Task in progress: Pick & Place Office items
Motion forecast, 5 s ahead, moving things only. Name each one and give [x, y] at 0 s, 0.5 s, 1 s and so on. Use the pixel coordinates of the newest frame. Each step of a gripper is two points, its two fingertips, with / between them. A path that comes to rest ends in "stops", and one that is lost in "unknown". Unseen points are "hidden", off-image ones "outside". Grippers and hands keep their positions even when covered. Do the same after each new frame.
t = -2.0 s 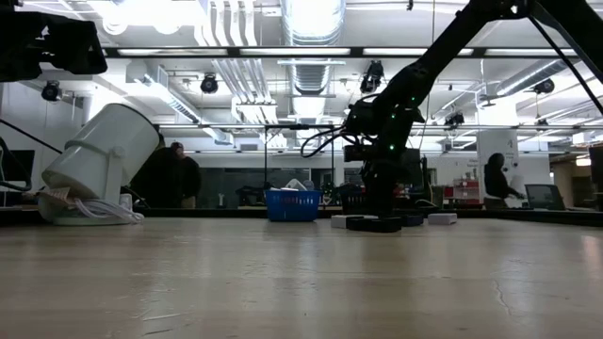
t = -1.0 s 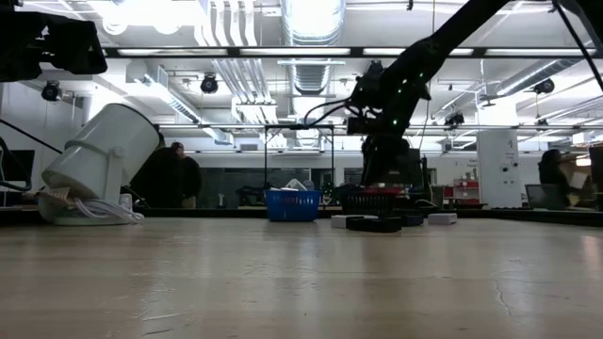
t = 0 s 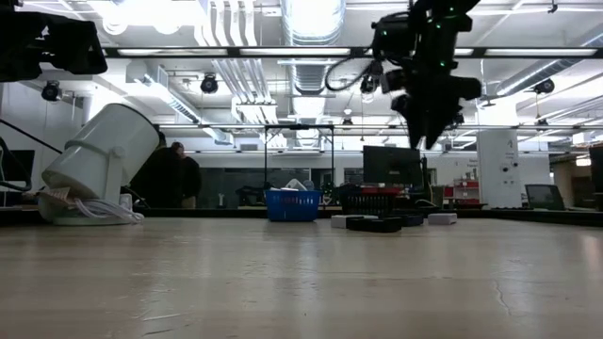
small white box: [442, 218] [442, 218] [442, 218] [442, 218] [442, 218] [442, 218] [442, 218] [442, 218] [439, 207] [414, 172] [383, 144]
robot's right gripper: [429, 148]/[415, 148] [466, 183]/[440, 181] [458, 201]/[430, 195] [457, 214]/[430, 206] [457, 224]/[430, 217] [456, 224]/[432, 217] [455, 224]/[436, 219] [453, 223]/[436, 219] [451, 212]/[434, 208] [423, 173]/[413, 169] [377, 130]/[375, 130]

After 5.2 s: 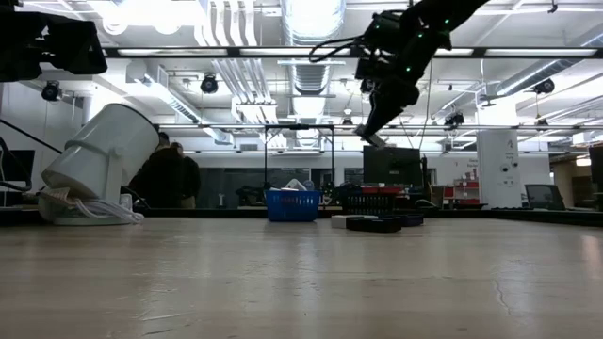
small white box: [370, 137] [372, 170] [370, 188] [370, 193] [371, 200] [371, 205] [371, 206] hidden hidden hidden hidden
robot's right gripper: [367, 135]/[366, 135] [367, 170]/[367, 169] [368, 192]/[367, 191] [368, 195]/[367, 195] [370, 206]/[369, 206] [370, 206]/[368, 205] [370, 206]/[367, 204] [370, 203]/[367, 201] [367, 162]/[361, 161] [389, 120]/[373, 125] [408, 124]/[383, 130]

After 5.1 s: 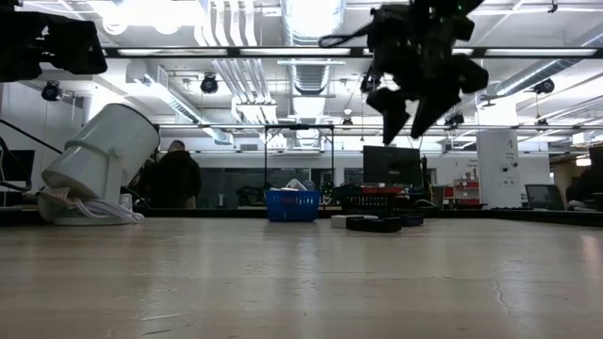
dark blue box: [404, 220] [404, 220] [404, 220] [404, 220] [404, 220] [404, 220] [405, 220] [405, 220] [395, 198] [378, 161] [370, 141]
robot's right gripper: [414, 136]/[389, 142] [420, 189]/[393, 183] [416, 203]/[390, 193] [420, 213]/[394, 206] [416, 224]/[393, 218] [414, 224]/[393, 217] [414, 223]/[394, 218] [410, 222]/[398, 219] [408, 211]/[396, 209] [390, 164]/[380, 165] [367, 137]/[364, 138]

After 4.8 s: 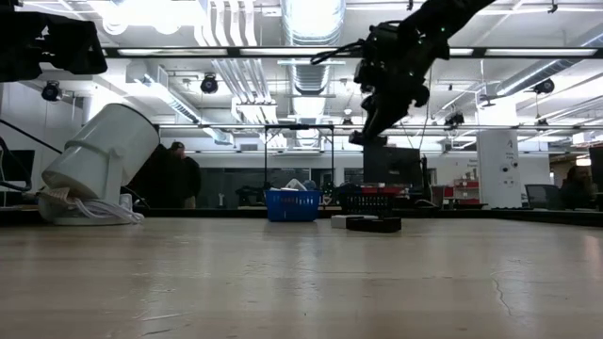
dark blue box: [368, 139] [371, 144] [369, 180] [371, 187] [372, 194] [373, 201] hidden hidden hidden hidden hidden
robot's right gripper: [367, 139]/[363, 140] [368, 144]/[367, 145] [367, 178]/[366, 178] [370, 201]/[369, 201] [370, 201]/[369, 202] [370, 202]/[370, 203] [369, 201]/[369, 202] [360, 171]/[359, 174] [350, 135]/[347, 139] [341, 133]/[337, 138] [343, 157]/[338, 158]

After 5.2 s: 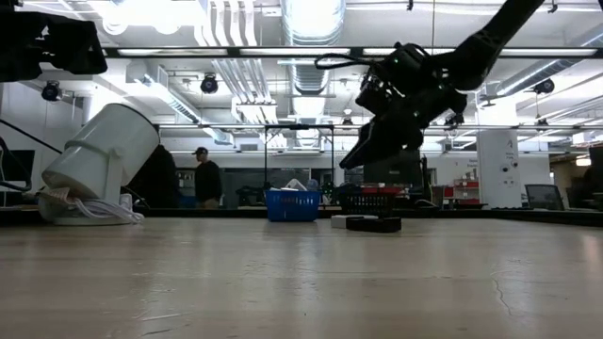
light grey box: [353, 221] [353, 221] [353, 221] [355, 221] [356, 221] [357, 221] [357, 221] [357, 221] [357, 221] [359, 222] [369, 224]
robot's right gripper: [346, 166]/[341, 166] [355, 181]/[352, 180] [343, 198]/[341, 196] [338, 221]/[337, 219] [341, 223]/[339, 221] [341, 209]/[339, 206] [340, 198]/[341, 196] [343, 206]/[342, 197] [340, 219]/[339, 208] [345, 223]/[344, 213] [379, 216]/[372, 210]

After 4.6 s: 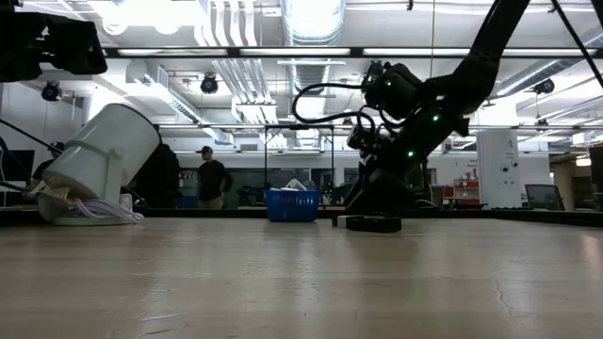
slim black office item: [383, 222] [388, 224] [388, 224] [388, 224] [388, 224] [388, 224] [388, 224] [388, 224] [388, 224] [385, 202] [380, 172]
robot's right gripper: [350, 221]/[348, 211] [381, 217]/[374, 211] [370, 177]/[366, 170] [379, 197]/[378, 192] [379, 204]/[379, 200] [380, 214]/[380, 209] [380, 229]/[380, 222] [380, 228]/[380, 222] [380, 228]/[380, 223] [379, 226]/[379, 221] [369, 194]/[370, 190]

